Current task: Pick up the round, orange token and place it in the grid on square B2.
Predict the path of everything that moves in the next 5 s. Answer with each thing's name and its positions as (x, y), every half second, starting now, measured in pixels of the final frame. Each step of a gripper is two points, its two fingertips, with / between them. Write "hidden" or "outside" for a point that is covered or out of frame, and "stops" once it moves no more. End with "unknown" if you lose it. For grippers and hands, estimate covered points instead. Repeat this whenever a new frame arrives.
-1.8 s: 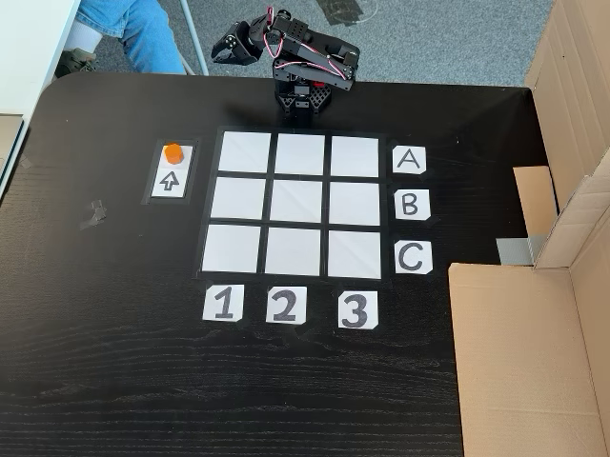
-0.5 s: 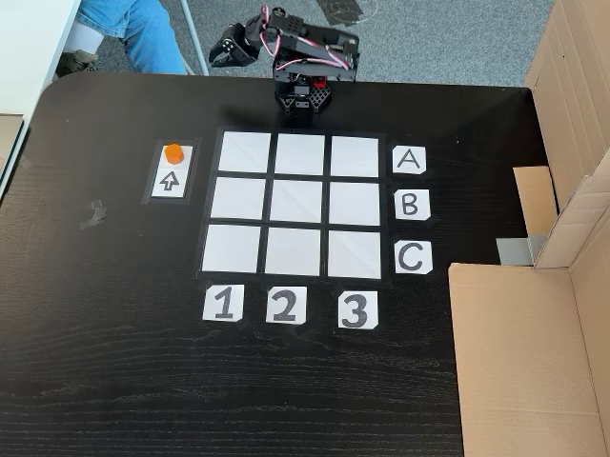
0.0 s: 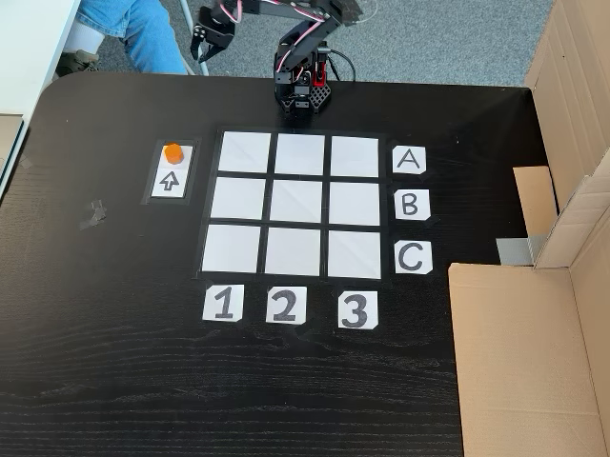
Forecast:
round orange token: (173, 153) (173, 153) (173, 153) (173, 153) (173, 153) (173, 153) (173, 153) (173, 153) (173, 153) (175, 147) (177, 137)
gripper: (198, 61)/(198, 61) (191, 75)/(183, 75) (182, 87)/(125, 93) (187, 99)/(129, 120) (179, 105)/(128, 134) (174, 109)/(133, 147) (178, 124)/(144, 168) (179, 133)/(149, 178) (177, 138)/(147, 184) (178, 153)/(172, 163) (169, 149)/(162, 158)

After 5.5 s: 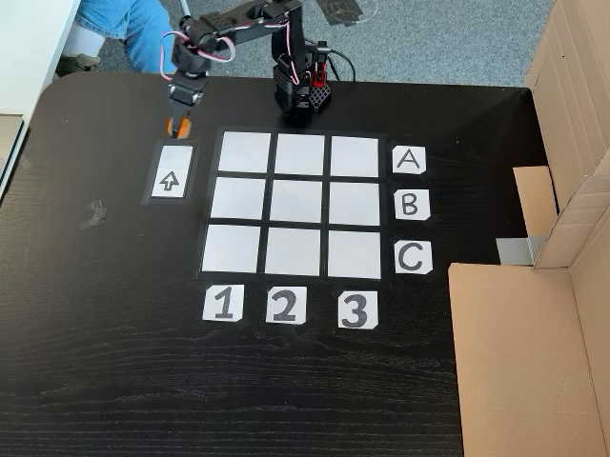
round orange token: (179, 128) (235, 141) (280, 154) (285, 169) (290, 183) (295, 194) (300, 196) stops
gripper: (183, 129)/(179, 137) (236, 130)/(238, 134) (279, 159)/(281, 167) (286, 174)/(287, 185) (290, 181)/(291, 193) (295, 191)/(296, 202) (298, 192)/(302, 216) (288, 173)/(286, 223) (221, 137)/(188, 139) (181, 57)/(180, 56) (205, 55)/(205, 55)

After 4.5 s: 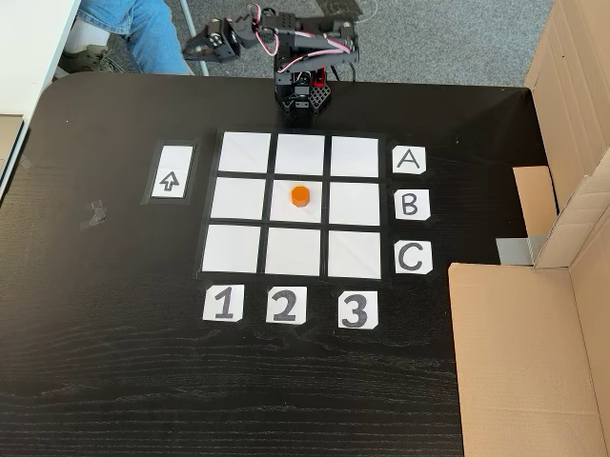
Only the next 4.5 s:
gripper: (181, 57)/(180, 56) (205, 55)/(205, 55) stops

